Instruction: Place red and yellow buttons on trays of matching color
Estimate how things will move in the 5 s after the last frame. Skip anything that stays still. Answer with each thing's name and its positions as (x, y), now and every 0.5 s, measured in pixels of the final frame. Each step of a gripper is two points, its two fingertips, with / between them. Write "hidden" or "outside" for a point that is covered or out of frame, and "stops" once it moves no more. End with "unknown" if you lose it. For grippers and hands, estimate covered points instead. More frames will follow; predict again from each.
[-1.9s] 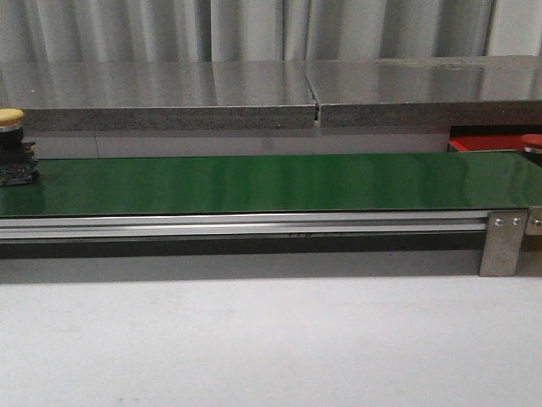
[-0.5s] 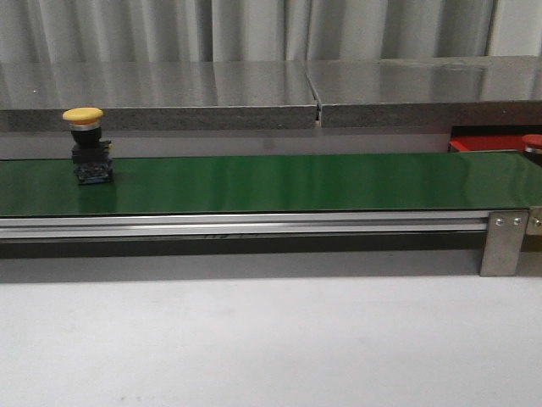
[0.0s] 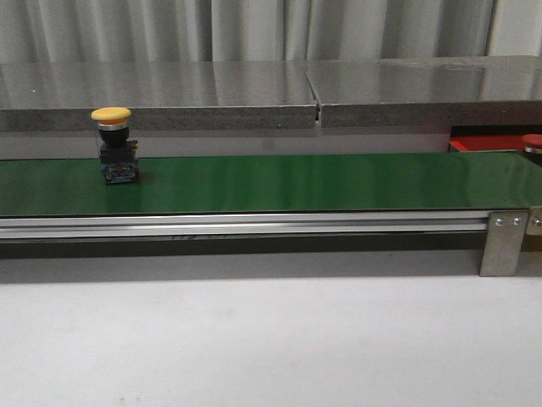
yellow push button: (116, 146) (144, 145) (171, 145) (198, 144) (226, 144) (253, 144) (280, 143) (308, 142) (334, 142) (352, 140) (379, 88)
red push button: hidden hidden hidden hidden hidden (15, 152) (39, 152) (67, 152) (94, 151) (123, 150) (149, 150)
robot's right gripper: outside outside outside outside outside outside (424, 1)/(473, 2) (347, 57)/(393, 55) (317, 106)/(359, 102) (335, 107)/(362, 104) (351, 55)/(380, 54)

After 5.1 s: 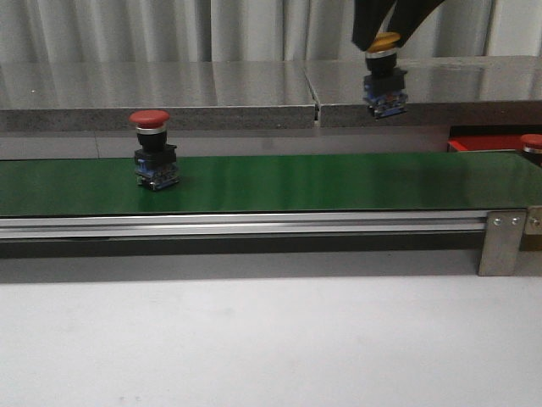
red push button: (154, 150) (182, 150) (210, 149) (239, 148) (267, 148) (296, 148) (325, 147) (354, 147) (416, 125) (485, 99) (527, 83)
robot's right gripper: (368, 39)/(398, 38) (515, 32)/outside outside outside outside outside (435, 94)/(480, 93) (380, 116)/(418, 114) (367, 128)/(391, 126) (427, 79)/(454, 78) outside

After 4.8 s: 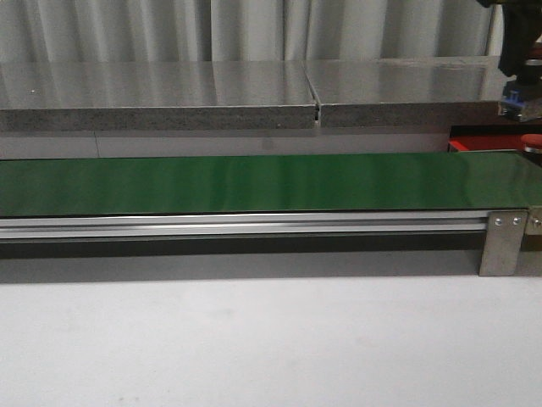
robot's right gripper: (512, 66)/(540, 67) outside outside outside outside outside outside outside outside stops

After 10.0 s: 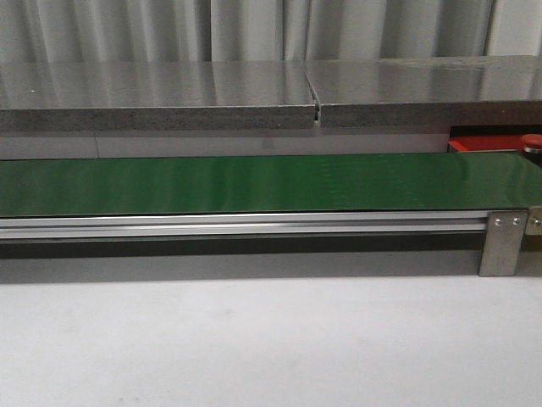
red push button: hidden hidden hidden (3, 164) (16, 163) (45, 162) (77, 162) (107, 162) (136, 161) (167, 161) (199, 160)

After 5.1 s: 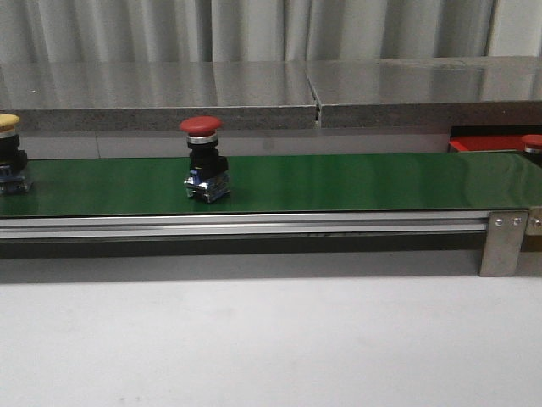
red push button: (205, 159) (236, 159) (265, 159) (295, 158) (321, 157) (373, 101) (510, 67) hidden hidden hidden hidden
yellow push button: (8, 154) (34, 154) (62, 153) (90, 153) (119, 153) (147, 152) (175, 152) (202, 151) (231, 150) (259, 150) (286, 150)
robot's right gripper: outside (398, 27)/(443, 22) (327, 70)/(364, 64) (300, 125)/(337, 117) (294, 147)/(322, 139) (322, 99)/(348, 94) (496, 45)/(526, 45) outside outside outside outside

